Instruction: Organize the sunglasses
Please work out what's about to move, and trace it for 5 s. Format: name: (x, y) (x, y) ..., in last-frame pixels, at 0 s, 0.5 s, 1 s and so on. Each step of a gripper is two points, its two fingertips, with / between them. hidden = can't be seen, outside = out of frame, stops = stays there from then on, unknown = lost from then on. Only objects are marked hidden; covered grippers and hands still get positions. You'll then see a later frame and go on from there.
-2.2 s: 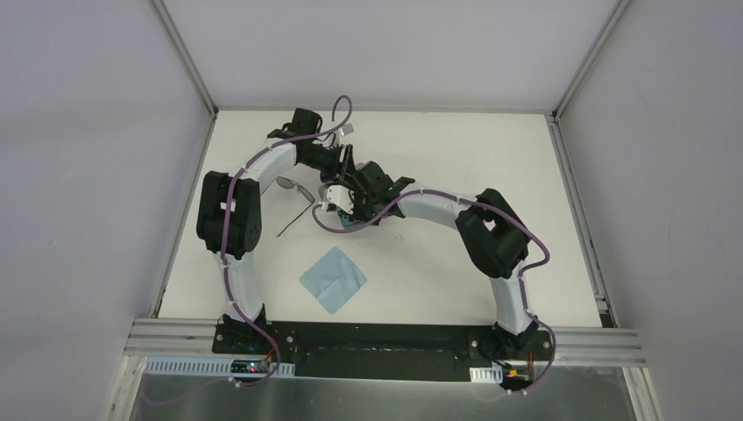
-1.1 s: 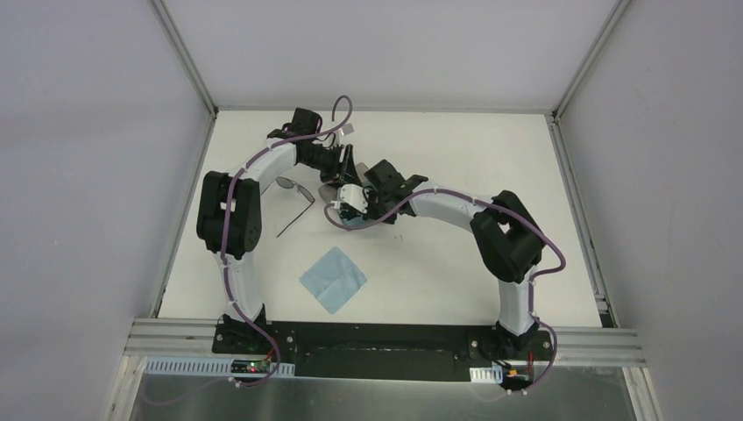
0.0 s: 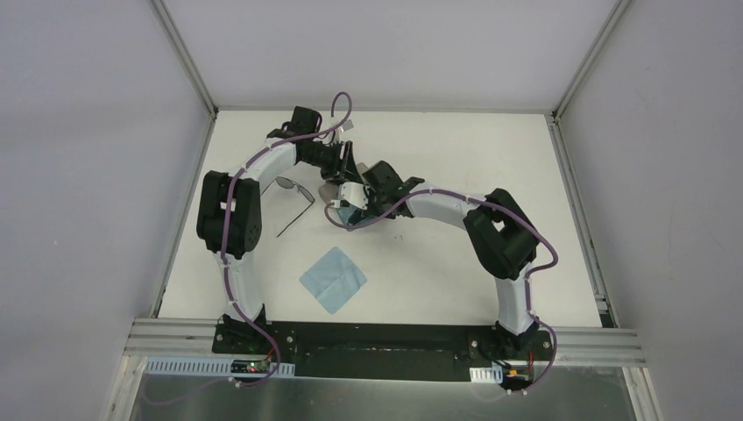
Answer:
robot's right gripper: (383, 207)/(383, 207) (386, 212)/(386, 212) (382, 206)/(382, 205) (381, 208)/(381, 208) (383, 217)/(383, 217) (379, 222)/(379, 222) (361, 223)/(361, 223) (358, 224)/(358, 224) (358, 223)/(358, 223) (368, 221)/(368, 221) (405, 215)/(405, 215)

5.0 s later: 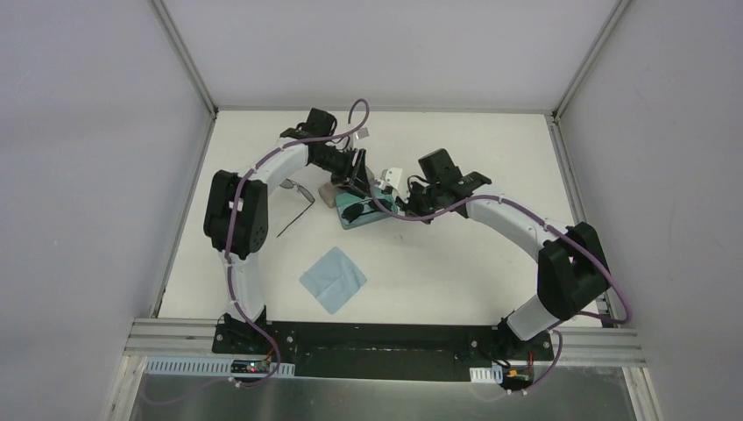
blue-grey glasses case: (365, 207) (365, 207) (366, 210) (378, 218) (385, 223) (390, 228) (391, 229) (391, 229) (412, 214) (425, 201) (425, 201)
dark-lens sunglasses: (366, 208) (366, 208) (367, 213) (378, 220) hidden hidden hidden hidden hidden hidden hidden
robot's left gripper: (366, 193)/(372, 195) (358, 168)/(369, 174) (360, 190)/(366, 193) (375, 204)/(377, 207) (382, 210)/(384, 213) (396, 230)/(401, 238) (389, 205)/(404, 228) (386, 218)/(400, 239) (412, 207)/(415, 225) (436, 183)/(435, 211) (343, 147)/(362, 166)
robot's right gripper: (407, 216)/(407, 216) (399, 226)/(399, 226) (391, 226)/(391, 226) (396, 229)/(396, 229) (441, 227)/(441, 227) (459, 225)/(459, 225) (466, 206)/(476, 203) (483, 189)/(499, 185) (499, 194)/(516, 191) (510, 199)/(527, 198) (501, 208)/(517, 203)

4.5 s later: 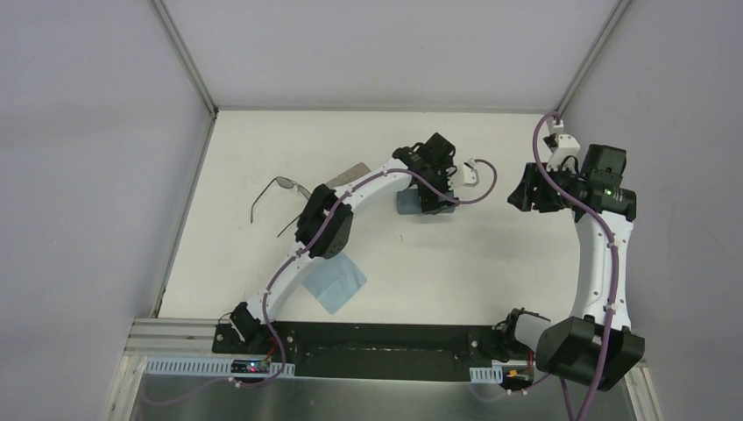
taupe glasses case with green lining: (346, 185) (346, 185) (346, 185) (346, 185) (346, 185) (346, 185) (359, 189) (375, 192) (377, 193) (375, 188) (375, 184)
robot's left gripper: (436, 183)/(434, 212) (355, 147)/(373, 168) (334, 169)/(351, 188) (335, 178)/(349, 197) (338, 180)/(349, 197) (340, 181)/(348, 197) (357, 185)/(368, 194) (377, 195)/(386, 194) (380, 196)/(387, 194) (378, 193)/(385, 190) (378, 188)/(384, 185)
robot's right gripper: (510, 199)/(527, 198) (502, 207)/(519, 203) (492, 208)/(506, 203) (490, 213)/(504, 208) (490, 213)/(504, 208) (490, 213)/(504, 208) (460, 185)/(464, 182) (386, 189)/(386, 189) (386, 184)/(386, 184) (393, 191)/(393, 191) (392, 187)/(392, 187)

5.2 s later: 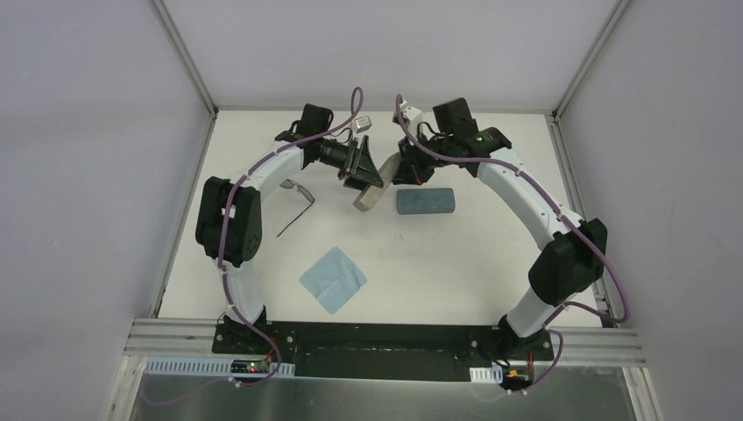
taupe glasses case with green lining: (377, 183) (378, 181) (380, 180) (381, 180) (382, 175) (383, 174) (386, 174) (394, 169) (392, 165) (392, 168) (396, 173)
robot's left gripper: (378, 188)/(384, 185) (378, 188)/(384, 185) (380, 186)/(385, 183) (379, 186)/(385, 184) (381, 180)/(387, 178) (382, 179)/(387, 177) (385, 179)/(390, 176) (400, 183)/(400, 181) (391, 172)/(394, 169) (394, 175)/(397, 172) (396, 177)/(398, 172)
robot's right gripper: (393, 182)/(393, 182) (390, 178)/(390, 178) (401, 196)/(401, 196) (401, 181)/(413, 176) (392, 175)/(406, 174) (391, 171)/(404, 174) (397, 177)/(407, 180) (413, 190)/(426, 194) (411, 171)/(419, 171) (397, 165)/(407, 169) (409, 176)/(417, 183)

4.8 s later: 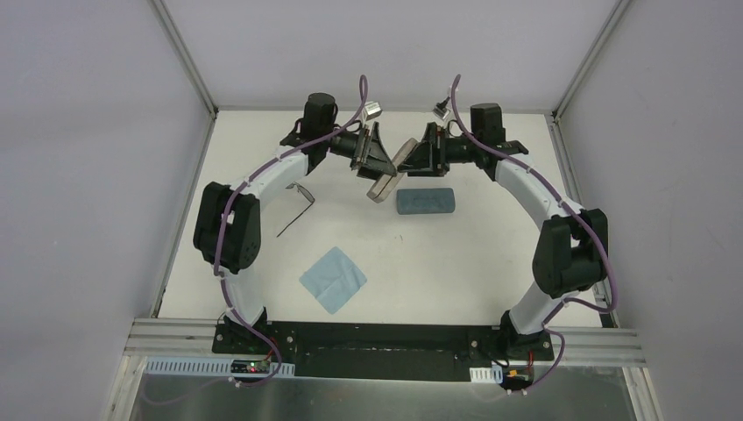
taupe glasses case with green lining: (392, 171) (405, 176) (404, 184) (396, 203) (394, 205) (395, 209) (396, 218) (400, 234) (404, 229) (405, 222) (404, 219)
robot's left gripper: (395, 175)/(397, 172) (400, 175)/(401, 171) (396, 189)/(397, 183) (391, 202)/(391, 195) (389, 204)/(388, 197) (389, 204)/(388, 197) (386, 205)/(392, 198) (326, 170)/(354, 177) (295, 162)/(324, 169) (294, 178)/(319, 186) (324, 227)/(330, 235)
robot's right gripper: (399, 169)/(408, 174) (415, 180)/(426, 188) (426, 173)/(437, 174) (413, 216)/(412, 200) (418, 218)/(409, 203) (416, 224)/(412, 218) (408, 239)/(408, 239) (411, 255)/(411, 255) (408, 248)/(408, 248) (406, 236)/(406, 230) (417, 225)/(418, 215)

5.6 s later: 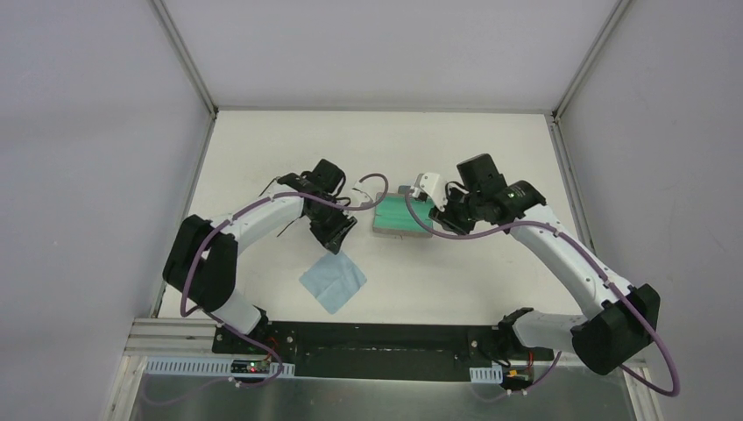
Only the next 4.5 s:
light blue cleaning cloth: (333, 279) (333, 279) (333, 279) (334, 266) (334, 258) (333, 256) (333, 256) (334, 254) stops
robot's left gripper: (334, 246)/(337, 251) (336, 246)/(339, 253) (336, 248)/(338, 252) (337, 242)/(337, 242) (323, 229)/(323, 229) (301, 213)/(312, 215) (277, 187)/(290, 185) (280, 185)/(292, 184) (284, 188)/(295, 187) (309, 196)/(319, 198)
robot's right gripper: (444, 228)/(448, 219) (449, 228)/(453, 219) (450, 231)/(454, 222) (448, 231)/(452, 223) (407, 232)/(409, 224) (364, 235)/(366, 229) (361, 248)/(363, 242) (362, 247)/(365, 240) (362, 224)/(362, 224) (359, 218)/(360, 217)

